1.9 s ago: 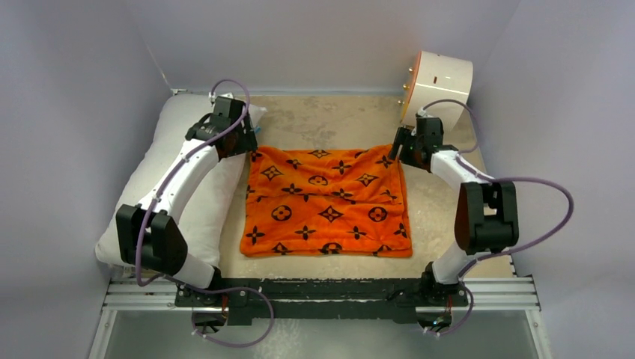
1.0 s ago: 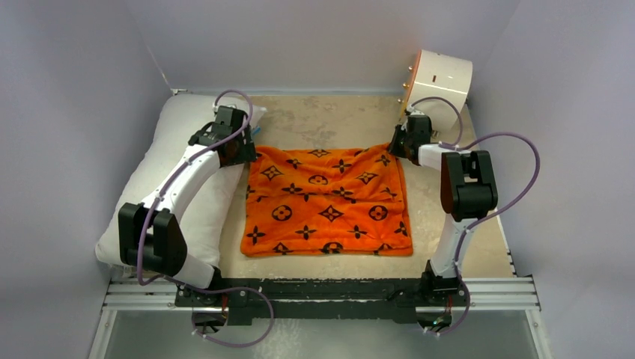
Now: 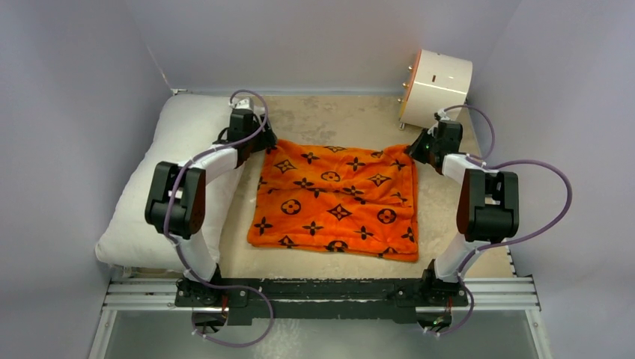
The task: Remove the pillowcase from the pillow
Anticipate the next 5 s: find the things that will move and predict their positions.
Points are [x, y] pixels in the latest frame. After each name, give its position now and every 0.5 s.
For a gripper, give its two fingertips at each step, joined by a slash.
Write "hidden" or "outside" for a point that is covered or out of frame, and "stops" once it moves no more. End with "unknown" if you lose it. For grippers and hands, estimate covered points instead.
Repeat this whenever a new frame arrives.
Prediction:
orange patterned pillowcase: [336, 200] [333, 173] [329, 145] [326, 125] [325, 139] [324, 154] [327, 163] [330, 171] stops
robot's left gripper: [258, 144]/[276, 138] [266, 143]/[278, 139] [268, 125]/[269, 124] [217, 77]/[218, 77] [204, 102]/[205, 101] [194, 107]/[196, 108] [233, 93]/[234, 93] [245, 99]/[260, 92] [285, 140]/[303, 138] [293, 164]/[310, 162] [293, 166]/[310, 164]
robot's right gripper: [406, 151]/[406, 151] [404, 152]/[404, 152] [414, 129]/[414, 129] [436, 108]/[437, 108] [461, 112]/[461, 112] [461, 124]/[461, 124] [434, 103]/[434, 103] [411, 116]/[425, 121] [388, 166]/[403, 170] [387, 170]/[397, 170] [389, 175]/[393, 175]

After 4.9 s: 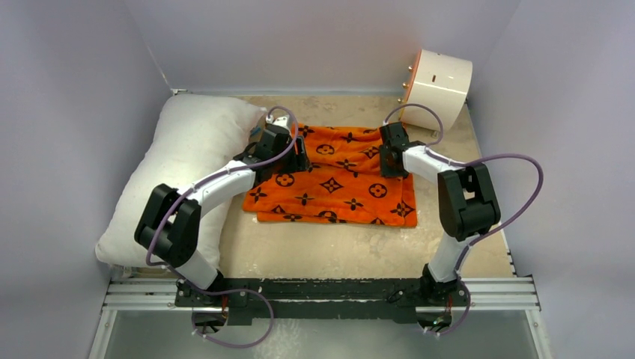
orange patterned pillowcase: [331, 175] [331, 175] [331, 175] [331, 175] [331, 175] [333, 175] [342, 178] [351, 182] stops
robot's left gripper: [293, 166]/[310, 164] [292, 167]/[309, 165] [271, 154]/[289, 151] [260, 161]/[278, 159] [258, 162]/[276, 160] [257, 162]/[275, 161] [257, 158]/[276, 158] [256, 157]/[276, 156] [256, 160]/[276, 159] [265, 139]/[282, 137] [270, 132]/[285, 129]
robot's right gripper: [386, 175]/[394, 175] [394, 166]/[394, 166] [392, 173]/[405, 173] [388, 196]/[402, 199] [395, 209]/[407, 213] [406, 212]/[406, 212] [425, 214]/[425, 214] [431, 186]/[431, 186] [423, 200]/[449, 211] [421, 131]/[446, 141] [415, 139]/[432, 143]

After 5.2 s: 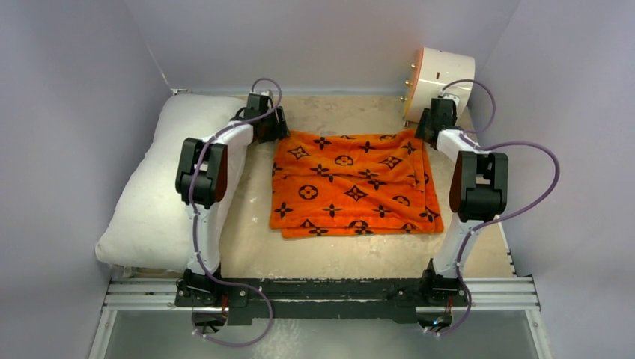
orange patterned pillowcase: [354, 184] [354, 184] [354, 184] [354, 184] [351, 176] [343, 155] [341, 168] [339, 182] stops
robot's left gripper: [276, 139]/[290, 135] [281, 136]/[291, 133] [283, 137]/[291, 133] [283, 138]/[290, 135] [285, 134]/[286, 134] [273, 100]/[275, 99] [258, 149]/[263, 146] [261, 133]/[273, 128] [282, 178]/[293, 175] [267, 166]/[279, 164] [255, 169]/[268, 166]
robot's right gripper: [422, 135]/[438, 139] [421, 126]/[435, 131] [408, 136]/[424, 141] [407, 148]/[418, 156] [413, 149]/[413, 149] [421, 116]/[421, 116] [416, 162]/[428, 170] [394, 151]/[412, 159] [371, 173]/[391, 181] [398, 181]/[416, 197] [402, 183]/[422, 198]

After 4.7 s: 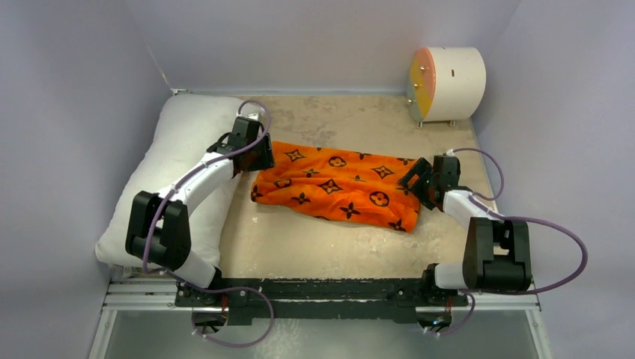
orange patterned pillowcase: [338, 185] [338, 185] [338, 185] [338, 185] [338, 185] [338, 185] [338, 184] [329, 172] [325, 179] [324, 193] [330, 191]
robot's left gripper: [262, 166]/[274, 164] [275, 173]/[288, 169] [330, 208]/[340, 203] [336, 209]/[344, 202] [331, 216]/[337, 206] [322, 213]/[328, 200] [322, 201]/[324, 193] [295, 152]/[295, 152] [288, 63]/[290, 63] [276, 149]/[277, 149] [270, 176]/[271, 175]
robot's right gripper: [399, 182]/[418, 198] [393, 153]/[418, 164] [354, 130]/[374, 124] [332, 158]/[345, 146] [329, 159]/[340, 146] [328, 160]/[338, 147] [328, 161]/[334, 152] [333, 145]/[333, 145] [341, 72]/[341, 72] [356, 156]/[356, 156] [363, 182]/[363, 182]

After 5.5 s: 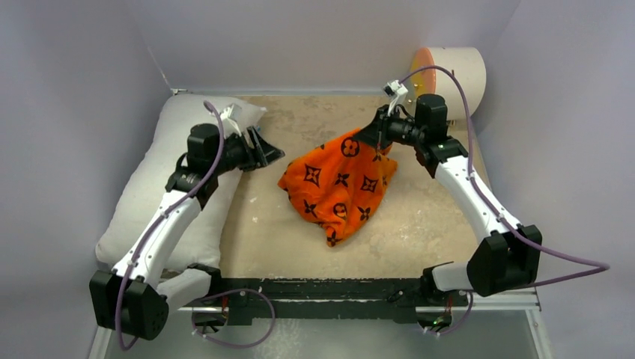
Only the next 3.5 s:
orange patterned pillowcase: [339, 184] [336, 173] [331, 160] [331, 159] [329, 158] [319, 153] [304, 146] [291, 140]
robot's left gripper: [271, 157]/[284, 153] [261, 164]/[277, 161] [306, 147]/[322, 152] [348, 144]/[361, 146] [303, 129]/[315, 121] [266, 102]/[281, 93] [221, 61]/[247, 53] [209, 68]/[240, 61]
robot's right gripper: [354, 135]/[354, 135] [323, 95]/[329, 92] [329, 113]/[345, 108] [380, 128]/[401, 131] [380, 129]/[401, 132] [372, 131]/[393, 132] [308, 151]/[328, 149] [291, 148]/[314, 143]

